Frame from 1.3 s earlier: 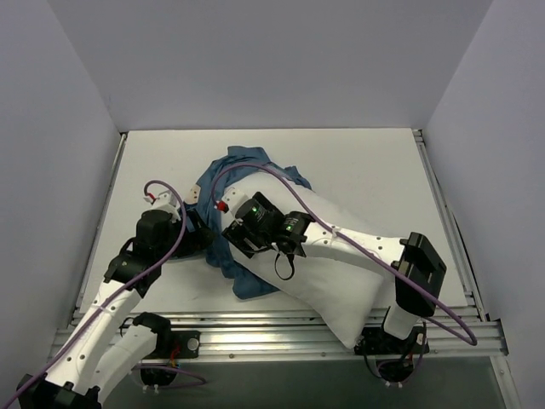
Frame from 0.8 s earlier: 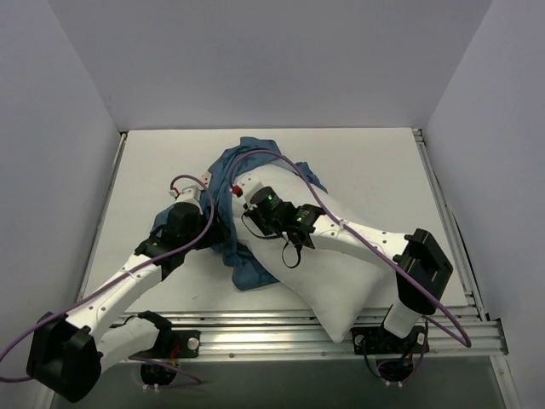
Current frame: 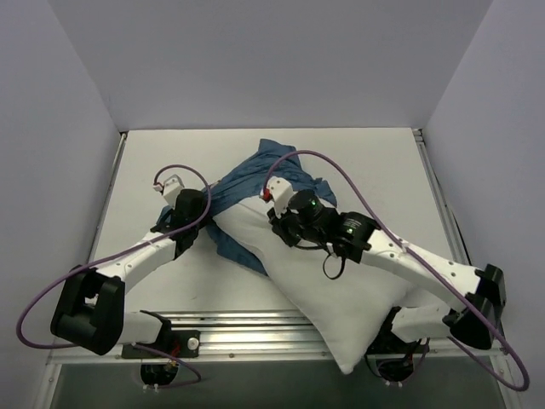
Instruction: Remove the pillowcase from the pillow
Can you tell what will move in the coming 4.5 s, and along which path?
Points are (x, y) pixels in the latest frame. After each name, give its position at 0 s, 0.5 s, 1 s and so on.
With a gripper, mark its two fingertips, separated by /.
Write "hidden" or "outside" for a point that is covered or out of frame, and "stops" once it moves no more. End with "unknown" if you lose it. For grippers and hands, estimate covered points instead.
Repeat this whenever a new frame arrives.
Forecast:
white pillow: (318, 270) (307, 257) (307, 241) (351, 201) (330, 209) (316, 218) (314, 217) (309, 217) stops
blue pillowcase: (253, 199) (235, 193) (204, 191) (170, 159) (183, 182) (208, 196) (221, 209) (222, 220) stops
robot's left gripper: (200, 213)/(200, 213) (175, 179)/(175, 179) (162, 157)/(162, 157) (155, 109)/(155, 109) (194, 168)/(194, 168) (179, 121)/(180, 121) (243, 227)/(253, 227) (219, 174)/(249, 175) (120, 170)/(158, 162) (60, 216)/(99, 199)
robot's right gripper: (273, 230)/(275, 228) (295, 241)/(297, 239) (316, 197)/(319, 196) (353, 147)/(356, 147) (333, 151)/(335, 150) (324, 162)/(327, 162) (312, 161)/(331, 160) (345, 140)/(383, 143) (423, 156)/(468, 172) (445, 190)/(490, 208)

